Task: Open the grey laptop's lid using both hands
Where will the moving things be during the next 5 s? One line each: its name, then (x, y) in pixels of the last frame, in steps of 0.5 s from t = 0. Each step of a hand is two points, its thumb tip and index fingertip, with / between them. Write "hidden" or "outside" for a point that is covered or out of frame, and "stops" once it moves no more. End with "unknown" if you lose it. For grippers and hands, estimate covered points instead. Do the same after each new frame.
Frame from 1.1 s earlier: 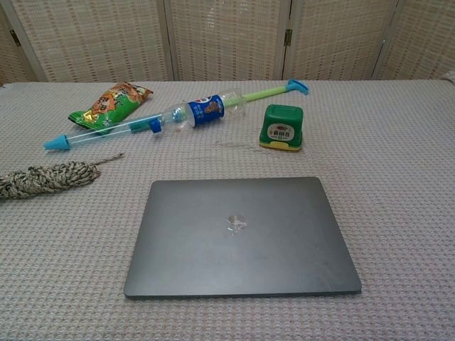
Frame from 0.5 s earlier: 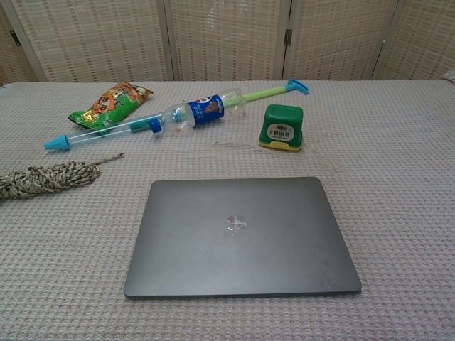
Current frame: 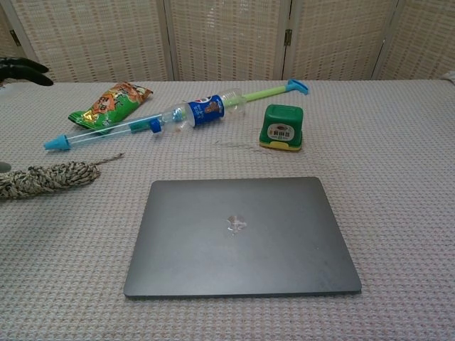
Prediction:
grey laptop: (240, 236) (240, 236) (240, 236) (240, 236) (240, 236) (240, 235) (240, 231) (239, 217) (233, 199) (233, 193) (240, 186)
left robot hand: (9, 168)/(51, 84) (128, 214)/(188, 135) (191, 266)/(262, 189) (225, 295)/(295, 220) (234, 304)/(297, 232) (237, 306)/(294, 238) (239, 295)/(291, 230) (238, 257)/(277, 214) (218, 184)/(250, 152) (220, 153)/(251, 120) (234, 148)/(265, 115)
right robot hand: outside outside outside outside outside outside outside outside outside (454, 305)/(375, 237) (360, 281)/(295, 221)

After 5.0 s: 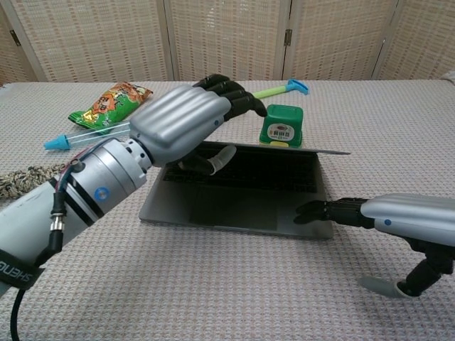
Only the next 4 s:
grey laptop: (240, 186) (239, 181) (239, 165) (239, 146) (239, 135) (239, 130) stops
clear plastic bottle with blue label: hidden hidden (202, 111) (204, 110) (209, 107) stops
left robot hand: (234, 148)/(265, 115) (237, 138)/(268, 105) (236, 111)/(264, 77) (224, 80)/(246, 44) (202, 64)/(216, 26) (177, 60)/(185, 22) (150, 65)/(158, 26) (93, 79)/(104, 33) (36, 93)/(48, 41)
right robot hand: (360, 281)/(295, 221) (334, 277)/(278, 223) (328, 275)/(274, 222) (323, 271)/(271, 219) (320, 267)/(270, 215) (319, 265)/(270, 213) (324, 255)/(274, 202) (379, 207)/(335, 148) (454, 156)/(419, 93)

